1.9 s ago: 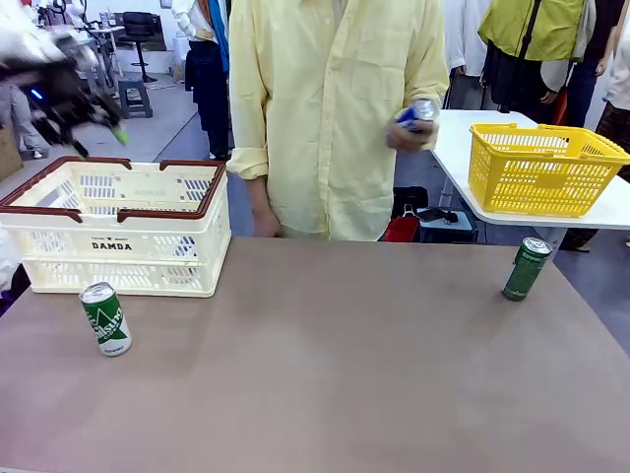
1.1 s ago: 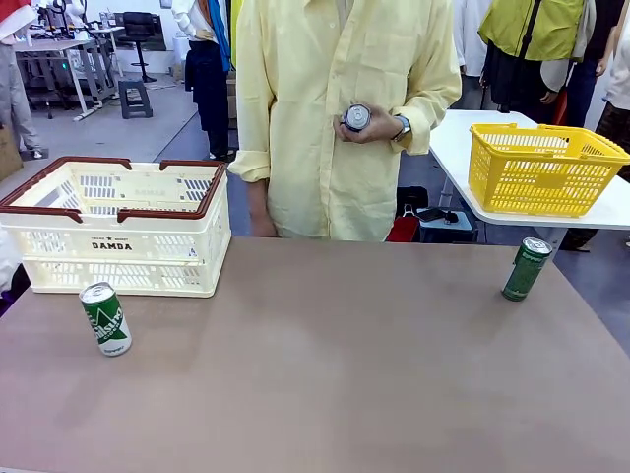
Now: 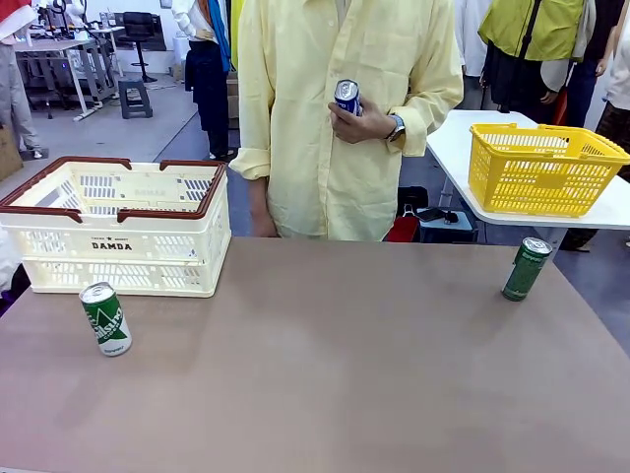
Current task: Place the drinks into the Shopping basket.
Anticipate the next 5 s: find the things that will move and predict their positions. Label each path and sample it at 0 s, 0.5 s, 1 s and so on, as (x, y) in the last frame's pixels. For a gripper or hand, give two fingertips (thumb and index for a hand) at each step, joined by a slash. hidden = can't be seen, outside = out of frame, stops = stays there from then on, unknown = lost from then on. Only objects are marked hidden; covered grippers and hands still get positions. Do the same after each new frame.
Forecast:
green and white Chilsung soda can: (105, 319) (105, 319) (105, 319) (105, 319) (105, 319) (105, 319) (105, 319) (105, 319) (96, 312) (18, 140) (41, 124)
robot's left gripper: outside (29, 174)/outside (83, 257)/(35, 260) (86, 263)/(39, 265) (115, 276)/(65, 274) (127, 304)/(78, 300) (127, 304)/(78, 300) (118, 311)/(87, 307) (108, 303)/(77, 300) (16, 128)/outside (47, 108)/(19, 118)

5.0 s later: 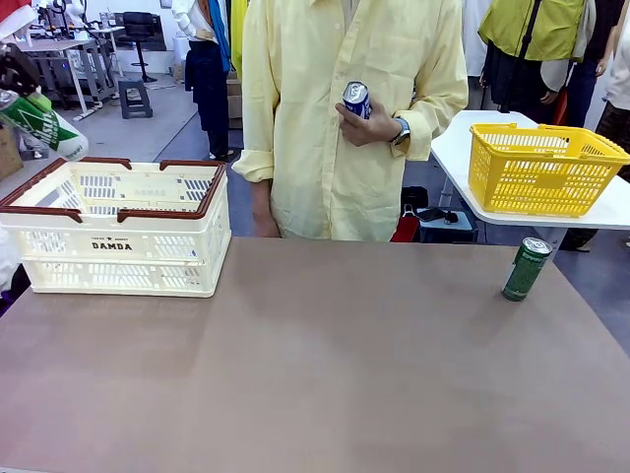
green and white Chilsung soda can: (41, 124) (47, 135) (83, 173) (119, 211) (144, 243) (147, 247) stops
blue Pocari Sweat can: (357, 105) (357, 105) (358, 106) (359, 106) (359, 106) (360, 106) (362, 105) (364, 105) (366, 105) (366, 107) (372, 124)
hand on the right: (364, 100)/(336, 104) (365, 101)/(337, 105) (366, 101)/(337, 106) (367, 101)/(337, 106) (367, 102)/(338, 106) (368, 101)/(339, 106) (371, 100)/(341, 106) (374, 101)/(344, 106) (377, 101)/(347, 107) (378, 103)/(348, 110) (383, 117)/(355, 131)
robot's left gripper: (47, 108)/(19, 118) (51, 116)/(22, 125) (108, 167)/(83, 170) (136, 204)/(111, 203) (154, 230)/(131, 228) (158, 228)/(128, 224) (143, 182)/(105, 182) outside outside outside outside

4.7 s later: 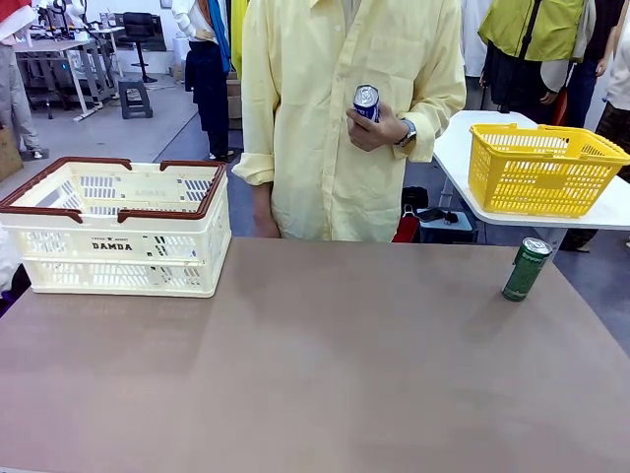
blue Pocari Sweat can: (366, 108) (376, 135) (386, 161) (409, 242) (442, 375) (445, 386) (453, 389) stops
hand on the left: (280, 242)/(272, 251) (280, 242)/(272, 251) (280, 242)/(273, 250) (280, 239)/(273, 245) (278, 234)/(271, 236) (277, 233)/(270, 236) (272, 233)/(266, 236) (270, 233)/(263, 236) (265, 236)/(258, 241) (256, 240)/(248, 248) (249, 240)/(242, 249)
hand on the right: (378, 103)/(348, 111) (386, 125)/(360, 144) (393, 147)/(373, 176) (407, 228)/(408, 264) (424, 367)/(463, 407) (416, 381)/(467, 422) (419, 378)/(476, 415) (423, 374)/(483, 410) (389, 267)/(413, 289) (378, 232)/(385, 239) (368, 240)/(377, 247)
robot's right gripper: outside outside outside outside outside outside outside outside outside outside/(600, 273) (605, 262)/(558, 261)

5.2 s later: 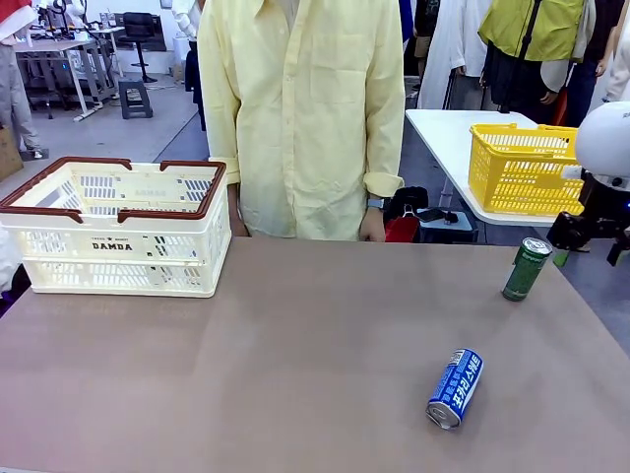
slim dark green soda can: (527, 269) (527, 269) (527, 269) (527, 269) (527, 269) (527, 269) (522, 226) (395, 190) (289, 260) (285, 288) (280, 316)
hand on the left: (247, 239)/(240, 248) (242, 239)/(235, 248) (253, 240)/(244, 249) (269, 241)/(260, 251) (274, 242)/(266, 251) (282, 242)/(273, 251) stops
hand on the right: (362, 241)/(372, 249) (332, 237)/(343, 249) (328, 237)/(337, 250) (348, 241)/(359, 251) (366, 237)/(374, 246) (396, 239)/(404, 249) (385, 242)/(393, 251) (392, 241)/(401, 250) (382, 242)/(390, 251) stops
robot's right gripper: (606, 263)/(558, 261) (587, 250)/(539, 241) (552, 252)/(510, 244) (551, 260)/(509, 254) (544, 268)/(517, 266) (543, 267)/(518, 265) (539, 228)/(515, 228) (418, 177)/(402, 187) (302, 249)/(298, 264) (300, 307)/(301, 327) (289, 308)/(285, 330)

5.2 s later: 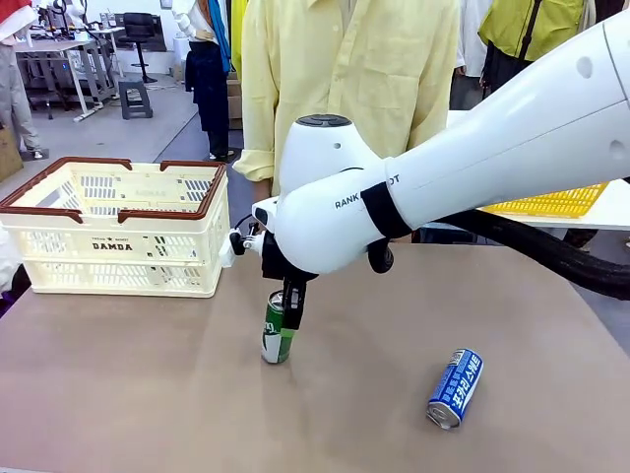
hand on the left: (280, 242)/(272, 251) (284, 242)/(276, 251) (292, 242)/(284, 252) (300, 242)/(292, 252) (306, 242)/(298, 252) (309, 240)/(300, 251) (291, 238)/(283, 246) (289, 236)/(281, 242) stops
hand on the right: (385, 242)/(393, 251) (390, 243)/(398, 251) (397, 243)/(405, 252) (404, 243)/(413, 252) (410, 243)/(418, 252) (413, 241)/(420, 251) (401, 242)/(409, 252) (395, 242)/(403, 252) (395, 241)/(404, 252) stops
robot's left gripper: outside outside outside outside outside outside (33, 119)/(37, 171) (241, 261)/(200, 271) (262, 276)/(220, 283) (282, 283)/(229, 284) (285, 300)/(230, 296)
robot's right gripper: (290, 310)/(286, 333) (291, 291)/(284, 324) (408, 221)/(401, 240) (626, 274)/(627, 260) outside outside stops

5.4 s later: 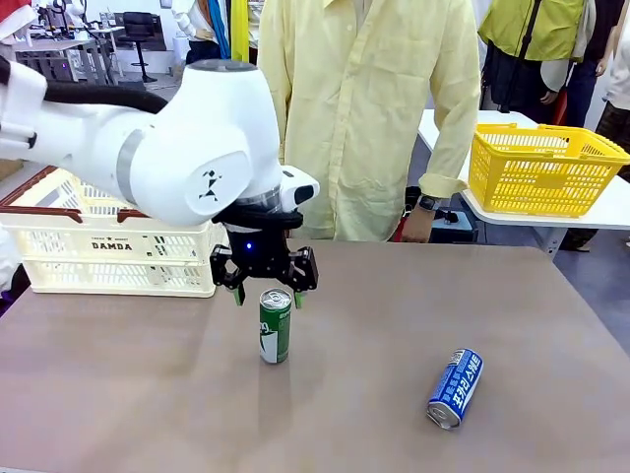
hand on the left: (289, 235)/(282, 241) outside outside outside outside outside outside outside (287, 240)/(279, 247) (297, 239)/(289, 247) (302, 239)/(293, 247)
hand on the right: (402, 240)/(409, 247) (392, 240)/(400, 250) (390, 241)/(398, 251) (386, 242)/(395, 251) (383, 242)/(392, 251) (381, 242)/(390, 251) (380, 242)/(389, 251) (382, 242)/(391, 251) (389, 242)/(398, 251) (398, 242)/(407, 251) (402, 242)/(411, 251)
robot's left gripper: (298, 304)/(245, 300) (298, 320)/(248, 312) (299, 320)/(251, 311) (288, 323)/(261, 318) (276, 325)/(275, 325) (284, 327)/(269, 324) (296, 326)/(256, 319) (292, 299)/(238, 291) (281, 242)/(227, 237) (288, 245)/(235, 241) (307, 272)/(254, 269)

